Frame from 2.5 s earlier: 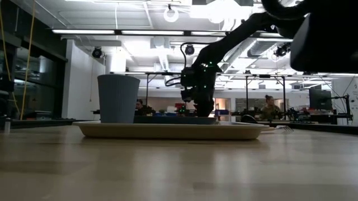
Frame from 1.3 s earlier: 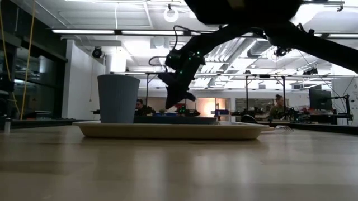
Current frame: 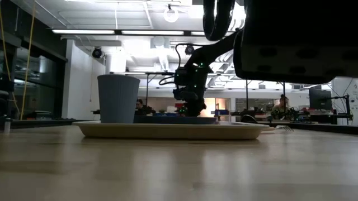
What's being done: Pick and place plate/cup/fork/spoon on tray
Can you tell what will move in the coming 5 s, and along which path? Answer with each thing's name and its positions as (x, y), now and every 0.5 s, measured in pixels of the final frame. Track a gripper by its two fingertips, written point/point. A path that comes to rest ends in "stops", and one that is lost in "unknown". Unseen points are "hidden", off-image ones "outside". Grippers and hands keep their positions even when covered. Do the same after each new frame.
pale plastic fork: (277, 128) (277, 128) (277, 128) (277, 128) (277, 128) (277, 128) (277, 128) (277, 128) (276, 118) (258, 67) hidden
robot's right gripper: (190, 124)/(190, 124) (186, 126)/(186, 126) (179, 121)/(179, 121) (190, 94)/(190, 94) (231, 88)/(231, 88) (252, 82)/(252, 82) (276, 113)/(289, 118) (273, 128)/(286, 132) (283, 130)/(284, 130) (255, 79)/(255, 79) outside

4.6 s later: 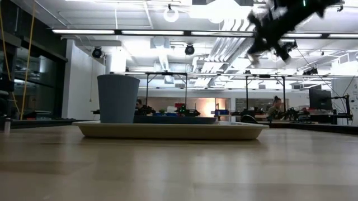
pale plastic fork: (254, 57) hidden hidden hidden (149, 2) (157, 15) (164, 28) (170, 25) (176, 21) (164, 1) (160, 1)
robot's left gripper: outside outside outside outside outside (154, 40)/(154, 40) (160, 41)/(161, 41) (161, 41)/(163, 40) (154, 21)/(161, 13) outside outside
robot's right gripper: (243, 57)/(243, 57) outside outside outside outside outside/(179, 11) (175, 13)/(183, 24) (179, 18)/(181, 21) (187, 16)/(188, 16) outside outside

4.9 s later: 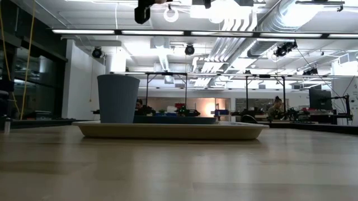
pale plastic fork: (162, 1) (155, 2) (154, 21) (167, 33) (170, 34) (187, 50) (202, 66) hidden hidden hidden hidden
robot's left gripper: outside (166, 4)/(166, 3) (155, 26)/(155, 25) (172, 35)/(172, 35) (177, 38)/(177, 38) (166, 39)/(171, 32) outside outside stops
robot's right gripper: outside outside (185, 8)/(191, 21) (164, 22)/(173, 34) (165, 29)/(170, 36) (181, 39)/(181, 39) (183, 75)/(183, 75) (178, 116)/(178, 116) (180, 119)/(180, 119) (182, 122)/(182, 122) (184, 126)/(184, 126)

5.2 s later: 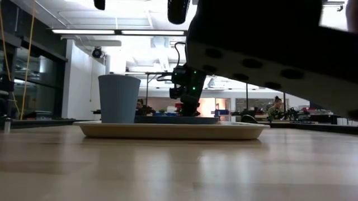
robot's right gripper: (184, 126)/(184, 126) (182, 122)/(182, 122) (183, 118)/(184, 118) (185, 104)/(185, 104) (174, 113)/(174, 113) (176, 120)/(176, 120) (178, 125)/(178, 125) (182, 113)/(182, 113) (199, 79)/(199, 79) (209, 25)/(209, 25) outside

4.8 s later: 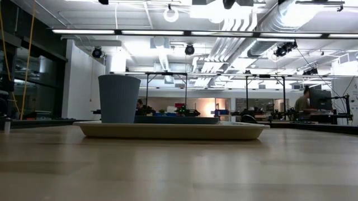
robot's left gripper: outside outside outside (77, 12)/(77, 12) (78, 17)/(78, 17) stops
robot's right gripper: outside outside outside outside outside (293, 1)/(293, 1) (294, 47)/(294, 47) stops

